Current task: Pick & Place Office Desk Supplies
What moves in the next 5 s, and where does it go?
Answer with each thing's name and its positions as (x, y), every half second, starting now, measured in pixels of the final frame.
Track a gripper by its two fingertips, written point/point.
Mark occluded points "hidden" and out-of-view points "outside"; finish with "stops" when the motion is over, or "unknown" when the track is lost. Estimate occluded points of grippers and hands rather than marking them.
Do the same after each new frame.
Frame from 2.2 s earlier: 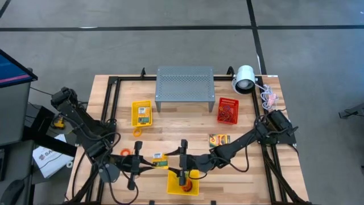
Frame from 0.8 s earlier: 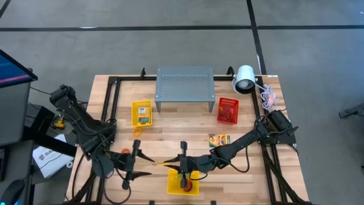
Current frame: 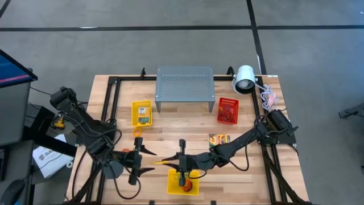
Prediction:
yellow carded stationery pack: (159, 162) (160, 163) (159, 163) (159, 162) (160, 161) (160, 161) (160, 161) (156, 155) (149, 141) (143, 126) (143, 120)
robot's left gripper: (157, 155)/(155, 168) (158, 154)/(157, 166) (157, 157)/(157, 163) (157, 158)/(157, 162) (157, 159)/(157, 161) (157, 159)/(157, 161) (157, 159)/(157, 161) (155, 156)/(155, 159) (148, 138)/(149, 141) (144, 123)/(145, 126) (143, 113)/(144, 115)
robot's right gripper: (162, 162)/(162, 161) (162, 163)/(162, 162) (162, 163)/(162, 162) (162, 163)/(162, 161) (162, 165)/(162, 160) (162, 165)/(162, 160) (162, 166)/(162, 159) (163, 165)/(164, 153) (173, 165)/(175, 153) (176, 166)/(178, 154) (176, 166)/(178, 154)

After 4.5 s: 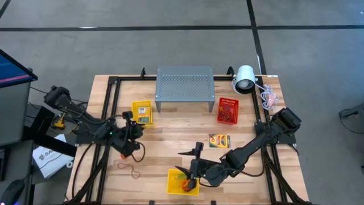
yellow carded stationery pack: (143, 126) (143, 120) (143, 118) stops
robot's left gripper: (144, 123)/(145, 126) (143, 113)/(144, 115) (145, 109)/(146, 110) (144, 109)/(145, 111) (144, 110)/(146, 114) (144, 108)/(149, 116) (150, 110)/(154, 118) (164, 118)/(166, 126) (167, 130)/(166, 138) (159, 156)/(154, 166) (145, 142)/(146, 151)
robot's right gripper: (176, 166)/(178, 154) (176, 166)/(178, 154) (176, 166)/(179, 154) (176, 166)/(179, 154) (176, 166)/(179, 154) (176, 166)/(179, 154) (177, 166)/(180, 154) (178, 164)/(181, 153) (186, 155)/(189, 144) (186, 151)/(188, 141) (184, 150)/(186, 140)

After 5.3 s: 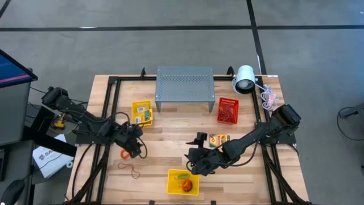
robot's left gripper: (139, 137)/(142, 145) (140, 135)/(144, 141) (136, 132)/(141, 139) (137, 132)/(142, 139) (139, 137)/(144, 143) (144, 144)/(147, 150) (143, 145)/(144, 148) (150, 146)/(150, 147) (159, 157)/(158, 158) (161, 166)/(160, 166) (162, 166)/(161, 166)
robot's right gripper: (184, 153)/(186, 143) (187, 160)/(189, 149) (187, 161)/(189, 150) (187, 161)/(188, 150) (187, 161)/(188, 150) (187, 161)/(188, 150) (187, 161)/(188, 150) (187, 161)/(188, 150) (182, 165)/(182, 154) (172, 167)/(171, 155) (166, 168)/(165, 156)

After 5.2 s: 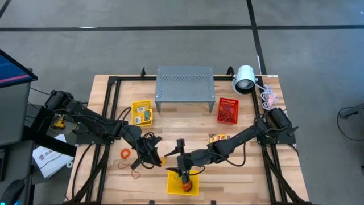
yellow tape roll: (163, 161) (163, 162) (163, 163) (164, 163) (172, 165) (183, 181) stops
robot's left gripper: (162, 166)/(161, 166) (162, 165)/(161, 166) (164, 164)/(162, 165) (166, 161)/(161, 167) (169, 154)/(164, 163) (169, 154)/(164, 162) (163, 168)/(155, 176) (161, 172)/(153, 180) stops
robot's right gripper: (165, 169)/(164, 157) (165, 164)/(164, 159) (165, 162)/(165, 161) (165, 162)/(165, 162) (172, 162)/(172, 162) (185, 181)/(185, 181) (182, 183)/(182, 183) (180, 183)/(180, 183) (183, 180)/(183, 180) (186, 182)/(186, 182) (186, 185)/(186, 183)

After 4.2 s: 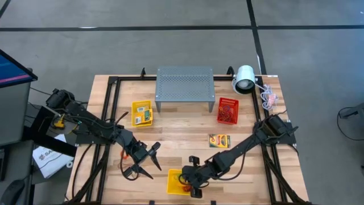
robot's left gripper: (161, 171)/(153, 179) (161, 171)/(153, 179) (161, 171)/(153, 179) (161, 171)/(153, 179) (161, 168)/(153, 176) (154, 157)/(147, 165) (145, 161)/(141, 168) (130, 155)/(131, 162) (128, 158)/(131, 164) (126, 157)/(129, 163) (124, 153)/(128, 160)
robot's right gripper: (184, 180)/(184, 180) (186, 184)/(186, 184) (186, 185)/(186, 181) (185, 184)/(185, 176) (181, 176)/(179, 167) (186, 194)/(182, 183) (184, 182)/(181, 172) (179, 177)/(178, 168) (179, 180)/(178, 170) stops

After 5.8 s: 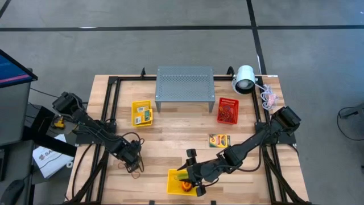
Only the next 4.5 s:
orange tape roll: hidden hidden hidden (145, 159) (152, 164) (155, 166) (156, 166) (156, 166) (157, 167) (159, 168)
robot's left gripper: (128, 156)/(131, 163) (129, 157)/(130, 159) (137, 157)/(137, 158) (147, 162)/(147, 162) (154, 167)/(154, 167) (155, 167)/(155, 167) (155, 167)/(155, 167) (156, 167)/(155, 167) (157, 164)/(155, 168) (159, 161)/(153, 171)
robot's right gripper: (180, 180)/(178, 171) (180, 180)/(178, 171) (180, 180)/(178, 171) (179, 179)/(177, 169) (167, 174)/(165, 165) (160, 169)/(158, 160) (159, 168)/(157, 160) (158, 165)/(158, 163) (159, 165)/(159, 164) (161, 166)/(161, 165)

